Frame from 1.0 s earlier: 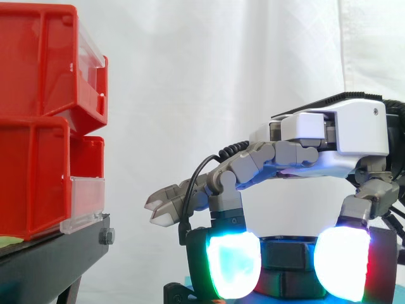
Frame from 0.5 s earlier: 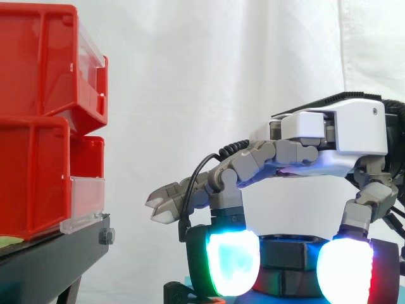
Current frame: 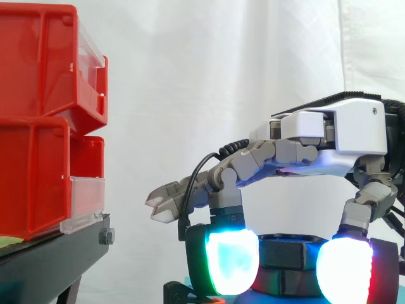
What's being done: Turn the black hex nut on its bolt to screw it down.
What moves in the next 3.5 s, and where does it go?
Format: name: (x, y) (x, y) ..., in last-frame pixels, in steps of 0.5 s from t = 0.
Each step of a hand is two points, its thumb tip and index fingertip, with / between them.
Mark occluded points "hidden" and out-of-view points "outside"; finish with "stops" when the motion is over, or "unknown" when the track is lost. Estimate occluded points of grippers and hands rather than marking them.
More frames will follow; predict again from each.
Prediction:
five-fingered robot hand: (340, 280)/(235, 269) (325, 198)/(215, 202) (341, 149)/(234, 161) (383, 129)/(302, 140) (404, 122)/(362, 135) (402, 91)/(357, 113) (394, 40)/(313, 61) (387, 0)/(278, 19)

